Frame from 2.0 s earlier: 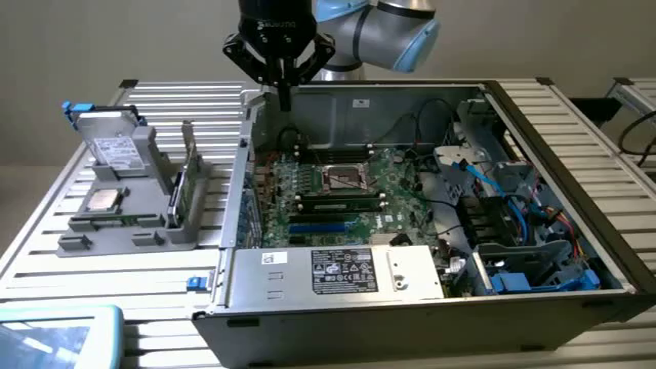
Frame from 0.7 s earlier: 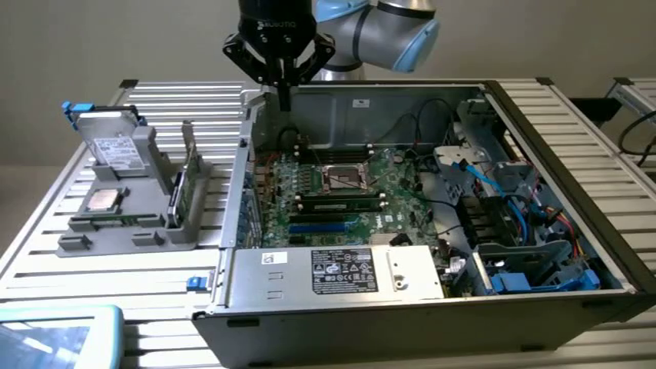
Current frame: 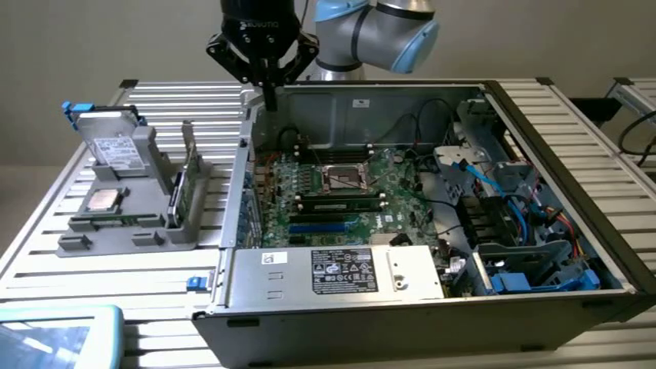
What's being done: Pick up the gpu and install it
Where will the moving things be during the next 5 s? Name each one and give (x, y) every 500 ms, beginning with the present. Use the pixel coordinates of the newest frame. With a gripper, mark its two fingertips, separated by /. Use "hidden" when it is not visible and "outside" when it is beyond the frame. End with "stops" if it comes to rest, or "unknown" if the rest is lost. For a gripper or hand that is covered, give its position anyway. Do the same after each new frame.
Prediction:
gripper: (273, 107)/(273, 107) (257, 107)/(257, 107) (240, 108)/(239, 108) (222, 109)/(221, 109) (204, 110)/(203, 110) (186, 111)/(186, 111) (168, 112)/(168, 112) (155, 114)/(155, 114) (150, 120)/(150, 120) (152, 125)/(151, 125) (152, 126)/(152, 126)

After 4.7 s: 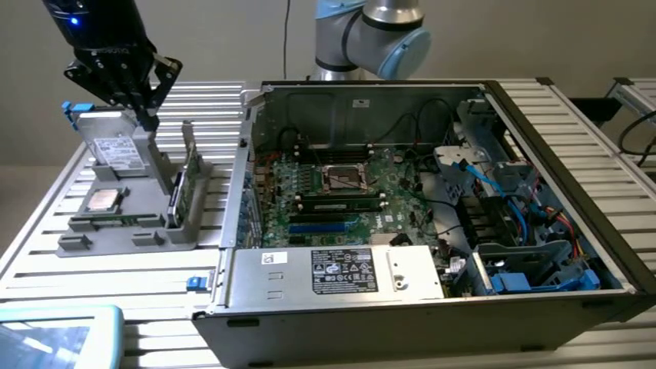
gripper: (152, 126)/(152, 126) (152, 126)/(152, 126) (152, 126)/(152, 126) (152, 126)/(151, 126) (161, 126)/(142, 126) (167, 127)/(135, 126) (169, 133)/(137, 132) (170, 138)/(137, 137) (172, 143)/(140, 142) (173, 146)/(141, 145) (175, 151)/(144, 150)

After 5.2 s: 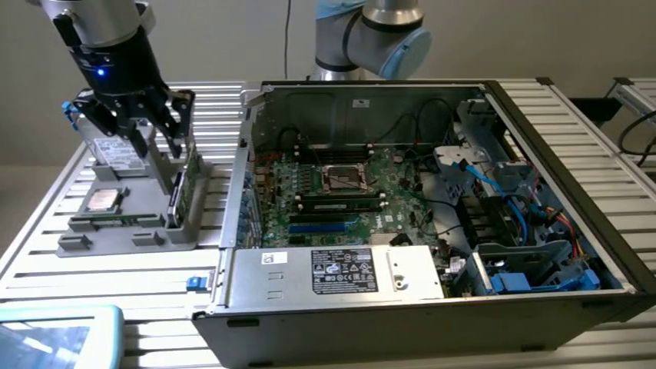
gripper: (176, 153)/(144, 152) (178, 157)/(146, 157) (180, 161)/(149, 160) (182, 164)/(151, 164) (184, 168)/(154, 168) (185, 172)/(156, 172) (187, 176)/(158, 176) (188, 180)/(160, 180) (190, 184)/(162, 184) stops

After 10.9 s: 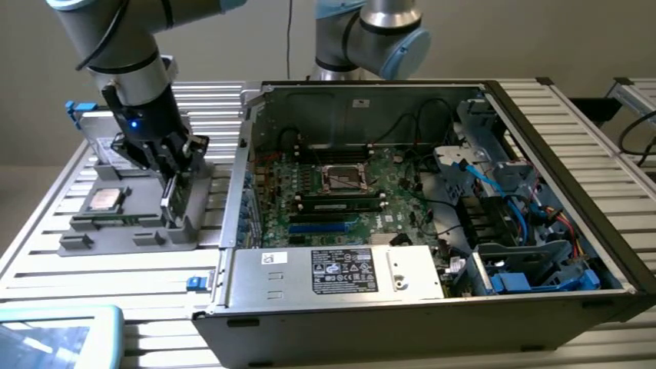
green graphics card: (179, 183) (174, 175) (170, 165) (165, 154) (160, 141) (160, 128) (165, 115) (169, 101) (184, 94) (199, 87) (214, 80)
gripper: (183, 182)/(172, 182) (179, 172)/(168, 172) (175, 162)/(163, 161) (171, 151)/(158, 150) (166, 139)/(153, 138) (163, 126)/(149, 125) (165, 112)/(152, 111) (172, 97)/(158, 96) (182, 81)/(167, 80) (198, 69)/(182, 68) (216, 67)/(201, 66)

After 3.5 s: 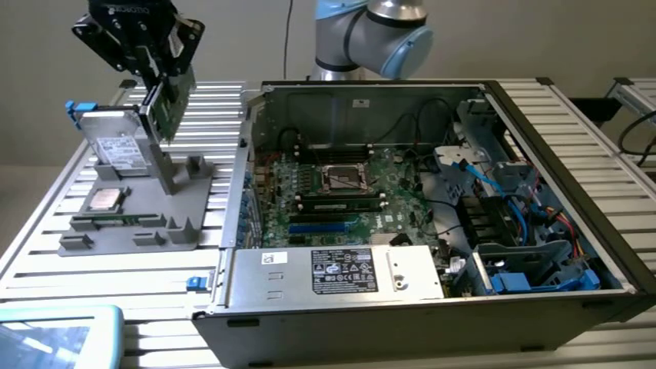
green graphics card: (169, 101) (184, 94) (199, 87) (214, 80) (229, 73) (247, 72) (264, 72) (282, 74) (299, 78) (317, 84) (335, 91)
gripper: (172, 97)/(158, 96) (182, 81)/(167, 80) (198, 69)/(182, 68) (216, 67)/(201, 66) (235, 66)/(220, 65) (254, 65)/(239, 64) (272, 65)/(257, 64) (288, 66)/(273, 65) (302, 71)/(288, 70) (318, 77)/(303, 76) (336, 85)/(321, 84)

